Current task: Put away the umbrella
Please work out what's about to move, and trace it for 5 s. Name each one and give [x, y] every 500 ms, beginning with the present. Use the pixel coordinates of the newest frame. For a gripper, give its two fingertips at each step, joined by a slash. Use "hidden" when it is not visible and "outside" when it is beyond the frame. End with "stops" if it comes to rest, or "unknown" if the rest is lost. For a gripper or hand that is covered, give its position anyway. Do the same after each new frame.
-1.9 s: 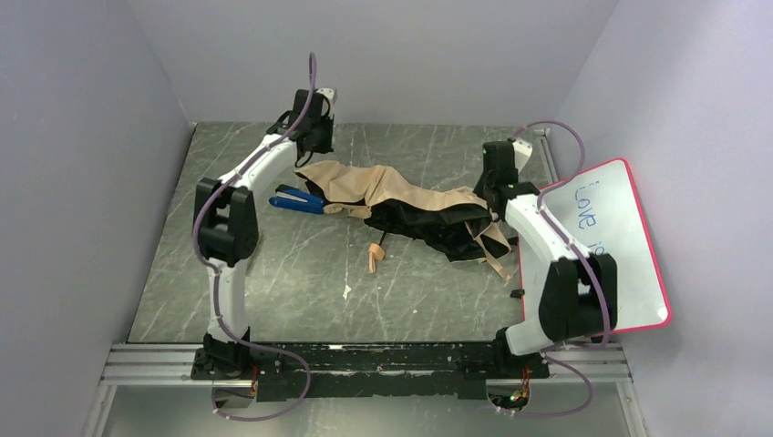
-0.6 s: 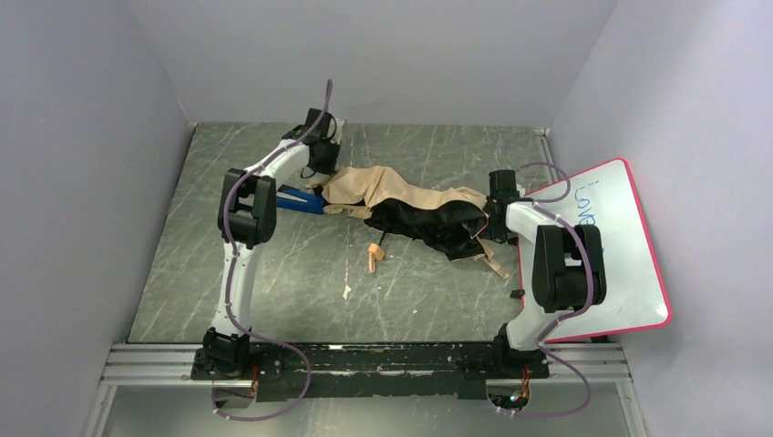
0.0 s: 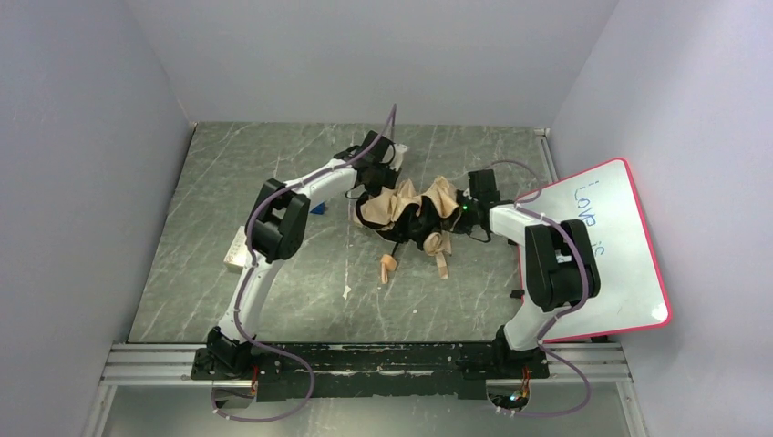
beige and black folding umbrella: [408, 217] [389, 234] [389, 238] [391, 233] [394, 234] [396, 234] stops
robot's left gripper: [395, 202]/[395, 202] [406, 221]/[406, 221] [412, 225]/[412, 225] [399, 173]/[400, 174] [329, 186]/[329, 186] [312, 249]/[312, 249] [337, 258]/[337, 258] [351, 251]/[351, 251] [344, 227]/[352, 228] [337, 265]/[353, 272] [348, 285]/[364, 294]
robot's right gripper: [438, 226]/[438, 226] [403, 250]/[404, 250] [404, 255]/[405, 255] [426, 250]/[429, 250] [471, 211]/[473, 212] [448, 216]/[449, 217] [427, 227]/[428, 227] [416, 240]/[418, 240] [432, 221]/[438, 221] [440, 224]/[452, 225] [437, 231]/[450, 231]

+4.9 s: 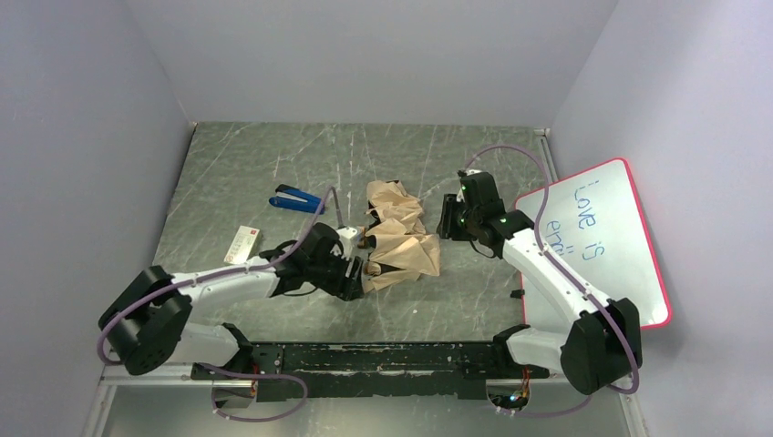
robot's left gripper: [347, 285]/[363, 294] [361, 288]/[367, 293] [357, 295]/[357, 295] [336, 275]/[336, 275] [365, 306]/[365, 306] [399, 394]/[400, 395] [405, 383]/[411, 408] [391, 278]/[404, 295] [390, 254]/[407, 272] [380, 258]/[393, 275] [370, 256]/[380, 267]
robot's right gripper: [438, 230]/[451, 231] [436, 234]/[449, 234] [428, 227]/[448, 224] [390, 259]/[409, 242] [390, 246]/[413, 232] [410, 232]/[437, 226] [421, 241]/[449, 237] [432, 246]/[460, 245] [428, 263]/[452, 265] [420, 283]/[442, 288] [412, 293]/[430, 297]

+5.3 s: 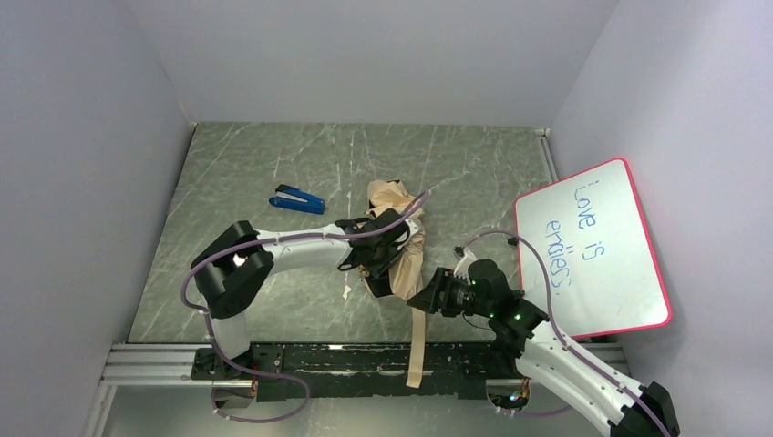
robot's left gripper: [371, 257]/[380, 268] [373, 255]/[382, 264] [374, 254]/[383, 263] [376, 250]/[385, 259] [376, 251]/[385, 259] [376, 249]/[387, 260] [377, 231]/[395, 250] [351, 229]/[371, 246] [343, 212]/[366, 227] [330, 213]/[354, 227] [318, 222]/[338, 229]
robot's right gripper: [409, 301]/[421, 303] [410, 304]/[414, 304] [413, 310]/[416, 311] [404, 324]/[404, 324] [393, 346]/[393, 346] [401, 348]/[401, 348] [402, 342]/[403, 342] [405, 352]/[407, 351] [397, 308]/[420, 302] [427, 213]/[456, 212] [442, 213]/[462, 214]

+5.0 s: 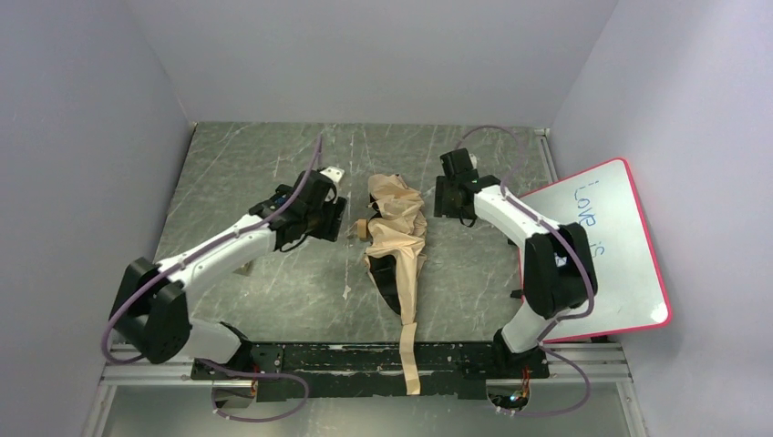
beige and black folding umbrella: [396, 246] [393, 246] [387, 245] [386, 245] [386, 245] [385, 247] [385, 249] [383, 254] [385, 262] [386, 270] [386, 274]
robot's left gripper: [319, 223]/[338, 230] [329, 231]/[347, 236] [328, 223]/[345, 227] [317, 203]/[336, 209] [313, 212]/[332, 218] [313, 213]/[332, 220] [312, 203]/[334, 211] [316, 178]/[337, 187] [345, 188]/[361, 204] [371, 213]/[382, 236] [372, 239]/[380, 262]
robot's right gripper: [441, 214]/[461, 215] [426, 229]/[445, 230] [421, 224]/[445, 225] [409, 178]/[434, 167] [396, 208]/[405, 184] [396, 245]/[401, 221] [397, 244]/[401, 226] [397, 241]/[398, 230] [398, 253]/[399, 242] [397, 258]/[398, 248] [397, 260]/[397, 250]

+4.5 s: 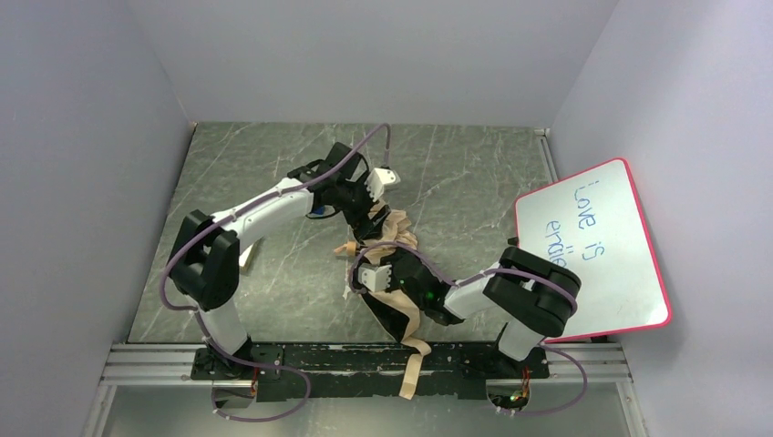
robot's left gripper: [371, 214]/[381, 237] [372, 240]/[380, 264] [374, 254]/[380, 273] [378, 263]/[379, 266] [377, 262]/[378, 264] [374, 262]/[374, 265] [372, 258]/[372, 262] [372, 258]/[372, 261] [372, 258]/[372, 261] [371, 260]/[371, 262] [369, 242]/[368, 269]
robot's right gripper: [397, 258]/[398, 248] [396, 260]/[397, 250] [396, 261]/[397, 251] [396, 267]/[400, 247] [399, 265]/[412, 240] [422, 224]/[449, 210] [431, 191]/[457, 186] [398, 217]/[411, 199] [394, 254]/[398, 233] [391, 263]/[395, 243] [391, 257]/[393, 249]

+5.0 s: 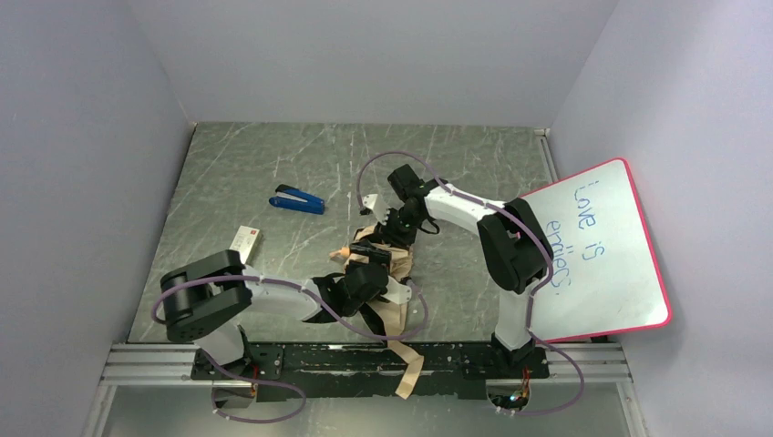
beige and black folding umbrella: [384, 280] [382, 284] [376, 299] [375, 306] [376, 315] stops
robot's left gripper: [368, 241]/[368, 269] [357, 242]/[365, 276] [315, 217]/[344, 243] [298, 186]/[330, 203] [344, 222]/[357, 250] [363, 265]/[367, 293] [366, 250]/[367, 283] [363, 266]/[363, 296] [359, 288]/[358, 314] [362, 296]/[362, 307] [363, 294]/[362, 303]
robot's right gripper: [392, 257]/[394, 249] [393, 254]/[394, 250] [394, 262]/[394, 259] [394, 269]/[394, 266] [390, 281]/[391, 278] [388, 286]/[388, 283] [388, 286]/[388, 283] [388, 287]/[388, 284] [387, 287]/[388, 285] [388, 287]/[388, 285] [384, 295]/[389, 275]

